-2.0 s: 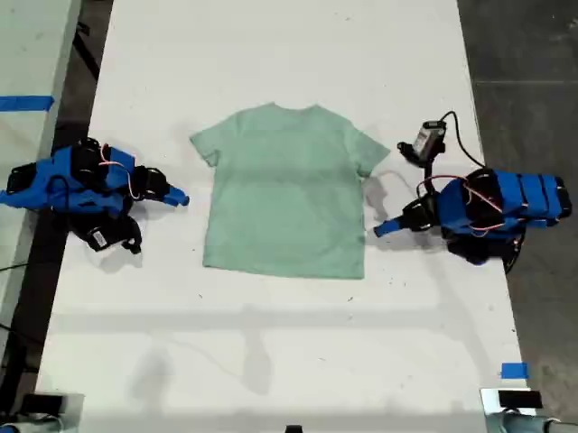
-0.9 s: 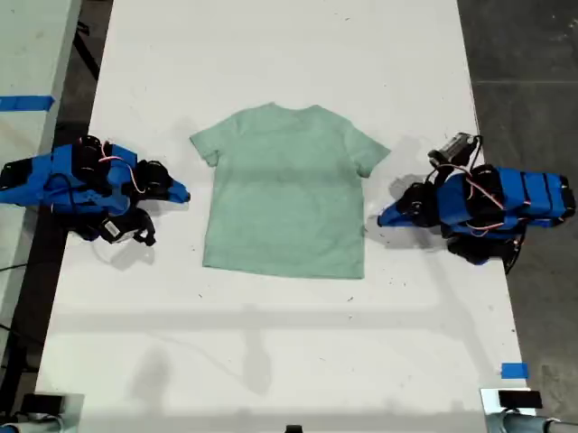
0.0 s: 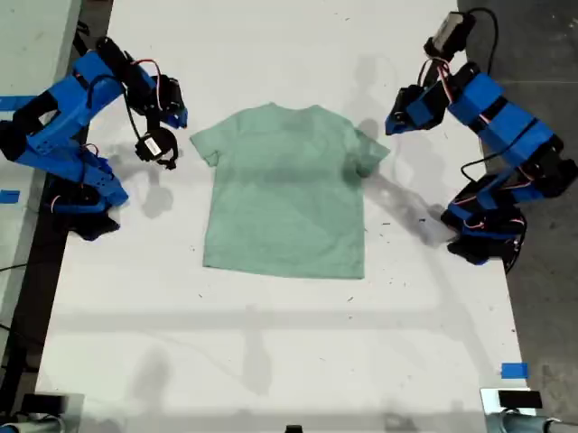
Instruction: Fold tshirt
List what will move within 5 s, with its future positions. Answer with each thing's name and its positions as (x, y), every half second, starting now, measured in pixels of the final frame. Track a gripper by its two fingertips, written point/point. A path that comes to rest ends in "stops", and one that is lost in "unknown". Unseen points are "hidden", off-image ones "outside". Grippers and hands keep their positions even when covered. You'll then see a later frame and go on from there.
left gripper: (185, 125)/(181, 125) (184, 117)/(179, 116) (185, 118)/(180, 117) (185, 119)/(181, 118) (187, 120)/(182, 119) (188, 122)/(183, 121) (192, 122)/(184, 122) (225, 119)/(191, 122) (238, 127)/(205, 131) (232, 137)/(214, 137) (233, 129)/(229, 130)
right gripper: (387, 131)/(390, 133) (365, 114)/(397, 122) (372, 135)/(389, 139) (373, 149)/(378, 150) (352, 134)/(357, 136) (314, 138)/(318, 141) (279, 142)/(313, 148) (329, 137)/(355, 143) (343, 146)/(368, 151) (350, 152)/(373, 158) (356, 155)/(378, 161)

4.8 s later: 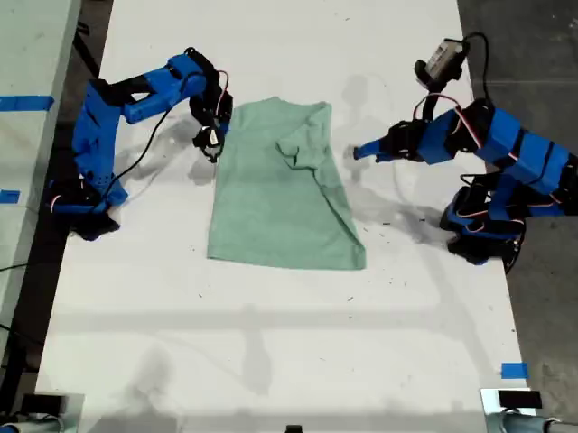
left gripper: (222, 137)/(218, 138) (249, 117)/(246, 118) (249, 130)/(240, 129) (246, 152)/(231, 147) (232, 197)/(209, 187) (229, 198)/(205, 189) (226, 199)/(200, 192) (227, 200)/(200, 194) (230, 202)/(203, 195) (234, 207)/(208, 199) (242, 221)/(217, 215)
right gripper: (354, 154)/(377, 160) (359, 156)/(379, 163) (363, 166)/(381, 171) (365, 179)/(383, 183) (360, 205)/(381, 207) (359, 218)/(373, 219) (358, 230)/(365, 230) (339, 225)/(344, 228) (309, 222)/(327, 226) (292, 219)/(322, 222) (318, 214)/(343, 217)

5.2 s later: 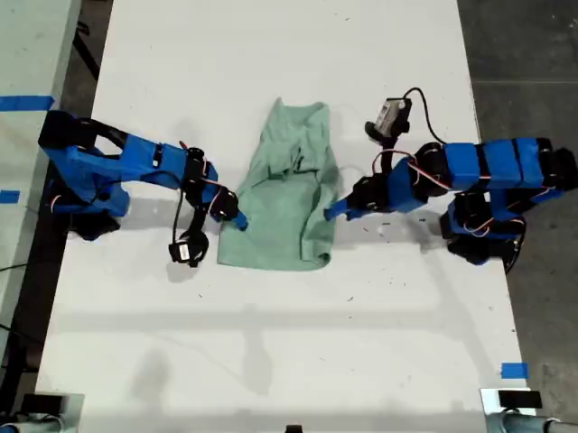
left gripper: (244, 227)/(219, 222) (221, 212)/(218, 213) (264, 215)/(256, 215) (296, 227)/(267, 221) (267, 225)/(237, 217) (239, 221)/(202, 214) (235, 228)/(199, 221) (197, 208)/(166, 206) (199, 211)/(171, 209) (223, 233)/(200, 226) (232, 232)/(216, 229)
right gripper: (325, 215)/(348, 218) (331, 222)/(350, 224) (339, 223)/(356, 225) (342, 223)/(358, 225) (350, 223)/(366, 226) (364, 220)/(380, 225) (364, 222)/(380, 226) (375, 219)/(391, 224) (376, 219)/(391, 224) (369, 222)/(384, 227) (366, 224)/(382, 228)

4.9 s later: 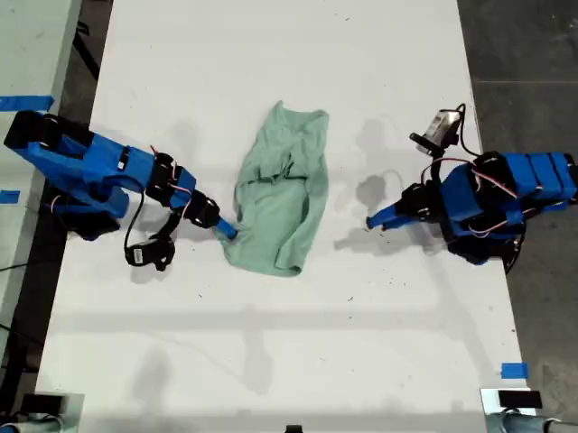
left gripper: (235, 235)/(215, 231) (222, 219)/(218, 220) (241, 244)/(237, 244) (278, 251)/(268, 249) (271, 242)/(244, 236) (221, 217)/(191, 216) (203, 216)/(175, 218) (216, 218)/(187, 217) (255, 238)/(228, 234) (269, 248)/(249, 245) (267, 257)/(257, 256)
right gripper: (367, 224)/(382, 228) (365, 225)/(380, 229) (365, 226)/(380, 230) (366, 229)/(381, 233) (369, 227)/(384, 232) (376, 226)/(392, 231) (374, 225)/(391, 229) (362, 228)/(380, 232) (308, 249)/(329, 247) (286, 259)/(303, 257) (297, 267)/(306, 267)

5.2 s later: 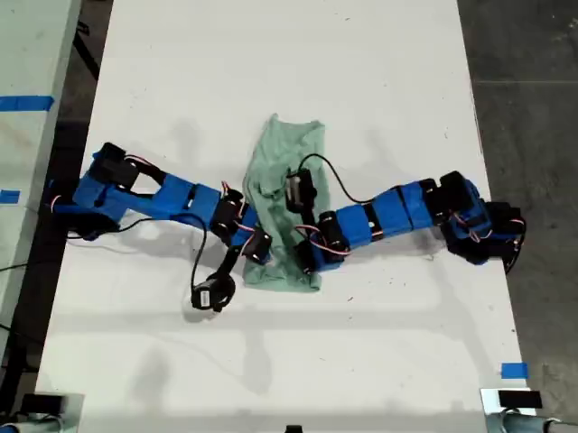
mint green t-shirt: (284, 206) (284, 242) (285, 211) (285, 187) (283, 182) stops
left gripper: (266, 262)/(259, 262) (261, 285)/(256, 284) (268, 217)/(263, 216) (264, 163)/(254, 160) (254, 139)/(231, 132) (216, 161)/(204, 158) (181, 192)/(176, 195) (188, 189)/(184, 192) stops
right gripper: (305, 272)/(310, 272) (314, 287)/(318, 289) (307, 219)/(312, 220) (311, 175)/(323, 174) (317, 162)/(349, 157) (354, 179)/(381, 181) (374, 222)/(389, 227) (371, 226)/(378, 228) (372, 227)/(377, 230) stops

